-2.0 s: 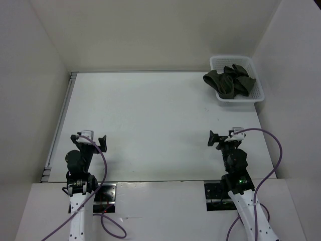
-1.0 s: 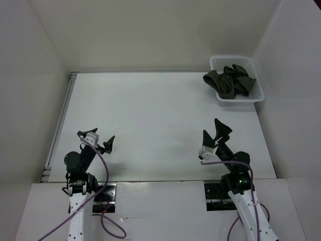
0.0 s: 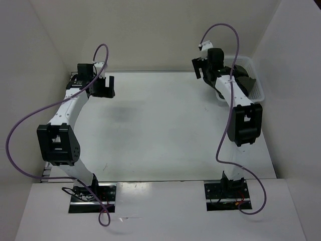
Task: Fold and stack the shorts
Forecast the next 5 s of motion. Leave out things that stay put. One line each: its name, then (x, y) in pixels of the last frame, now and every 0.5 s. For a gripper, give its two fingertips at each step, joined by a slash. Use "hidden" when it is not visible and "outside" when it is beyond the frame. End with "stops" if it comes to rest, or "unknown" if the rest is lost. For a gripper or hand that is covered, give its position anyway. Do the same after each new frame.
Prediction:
dark olive green shorts: (230, 81) (230, 81) (231, 81) (236, 71) (225, 45) (170, 64) (151, 120) (148, 131) (147, 121) (141, 79) (141, 84)
robot's left gripper: (100, 92)/(115, 94) (101, 94)/(115, 95) (101, 94)/(116, 96) (102, 93)/(117, 95) (106, 89)/(120, 91) (91, 86)/(109, 88) (98, 106)/(114, 109) (125, 97)/(138, 102) (132, 121)/(144, 127) (134, 103)/(134, 103) (126, 96)/(137, 101)
robot's right gripper: (199, 71)/(214, 66) (200, 78)/(215, 74) (211, 77)/(212, 76) (237, 53)/(238, 53) outside (179, 12)/(180, 12) (178, 113)/(178, 113) (183, 123)/(184, 122) (183, 120)/(184, 119) (171, 85)/(172, 84) (164, 81)/(165, 81)

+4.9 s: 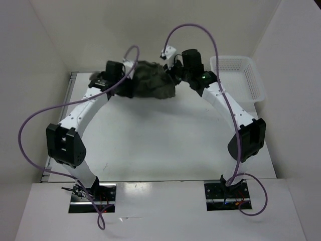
dark olive green shorts: (140, 81) (142, 102) (143, 114) (144, 115) (149, 88) (149, 101) (150, 113) (152, 120) (152, 122) stops
robot's left gripper: (125, 89)/(134, 93) (122, 97)/(136, 101) (128, 98)/(140, 101) (137, 98)/(137, 98) (119, 66)/(119, 66) (103, 53)/(103, 53) (119, 121)/(120, 121) (114, 140)/(121, 142) (116, 126)/(125, 129) (114, 138)/(118, 139) (115, 141)/(115, 141)
robot's right gripper: (165, 76)/(166, 76) (169, 115)/(169, 114) (174, 122)/(174, 122) (174, 124)/(174, 124) (180, 68)/(181, 68) (177, 83)/(177, 82) (178, 104)/(178, 103) (186, 137)/(185, 125) (177, 130)/(182, 114) (180, 138)/(185, 125) (186, 135)/(186, 135)

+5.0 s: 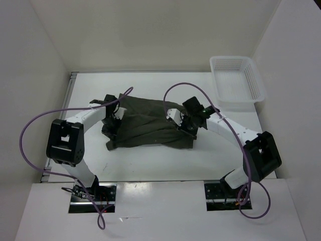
dark olive green shorts: (151, 124) (147, 73) (148, 90) (155, 116) (155, 118) (154, 118) (149, 120) stops
robot's left gripper: (114, 140)/(114, 140) (88, 49)/(88, 49) (106, 100)/(106, 100) (111, 145)/(116, 149) (102, 124)/(111, 125) (112, 135)/(112, 135) (96, 135)/(96, 135) (94, 119)/(103, 119) (112, 118)/(118, 118) (113, 117)/(113, 117) (108, 112)/(108, 112)
robot's right gripper: (186, 133)/(186, 133) (182, 50)/(182, 50) (180, 97)/(180, 96) (179, 142)/(178, 126) (172, 128)/(175, 122) (174, 145)/(175, 142) (177, 150)/(176, 147) (175, 144)/(175, 141) (169, 133)/(169, 130) (178, 149)/(178, 149) (178, 151)/(178, 151)

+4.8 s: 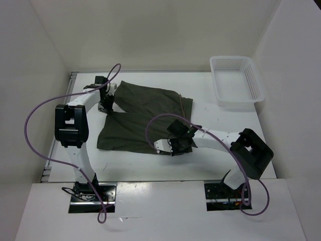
dark olive green shorts: (148, 121) (148, 122) (148, 123) (148, 123) (148, 123) (148, 123) (148, 123) (147, 125) (146, 127) stops
robot's left gripper: (110, 114)/(110, 114) (108, 114)/(109, 114) (104, 111)/(112, 111) (125, 87)/(134, 89) (125, 92)/(132, 94) (127, 95)/(129, 95) (127, 96)/(127, 96) (115, 103)/(115, 103) (103, 119)/(114, 122) (106, 84)/(118, 86) (108, 93)/(118, 94)
robot's right gripper: (178, 151)/(178, 151) (178, 152)/(178, 152) (164, 114)/(168, 101) (173, 94)/(179, 91) (176, 89)/(182, 87) (177, 95)/(183, 93) (177, 96)/(183, 94) (177, 97)/(183, 94) (176, 92)/(186, 89) (183, 95)/(192, 92) (183, 102)/(191, 97)

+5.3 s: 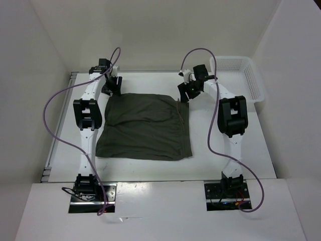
dark olive green shorts: (145, 128) (145, 128) (147, 125) (143, 103) (144, 111) (141, 121) (138, 126) stops
robot's left gripper: (111, 95)/(120, 95) (115, 99)/(118, 99) (116, 99)/(116, 99) (107, 63)/(107, 63) (109, 94)/(109, 94) (109, 112)/(109, 112) (102, 106)/(102, 106) (101, 110)/(101, 110) (100, 113)/(100, 113) (95, 119)/(100, 119) (90, 99)/(100, 99)
robot's right gripper: (181, 101)/(188, 97) (182, 104)/(189, 99) (182, 100)/(182, 100) (181, 83)/(181, 83) (181, 100)/(181, 100) (176, 129)/(176, 129) (172, 130)/(172, 130) (160, 141)/(160, 135) (164, 146)/(165, 132) (168, 121)/(177, 117) (164, 132)/(175, 132)

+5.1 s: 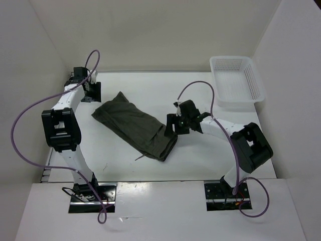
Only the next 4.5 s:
dark olive green shorts: (136, 128) (136, 127) (141, 116) (141, 115) (141, 115) stops
robot's left gripper: (91, 101)/(101, 101) (98, 118)/(104, 118) (102, 123)/(110, 123) (99, 109)/(105, 109) (105, 113)/(106, 113) (106, 112)/(106, 112) (104, 100)/(104, 100) (104, 97)/(104, 97) (98, 90)/(111, 91) (105, 128)/(112, 128)
robot's right gripper: (165, 134)/(175, 134) (171, 139)/(171, 139) (170, 96)/(179, 93) (175, 107)/(181, 105) (173, 117)/(181, 115) (177, 121)/(184, 119) (180, 122)/(186, 118) (181, 123)/(187, 119) (178, 120)/(187, 114) (178, 120)/(187, 115)

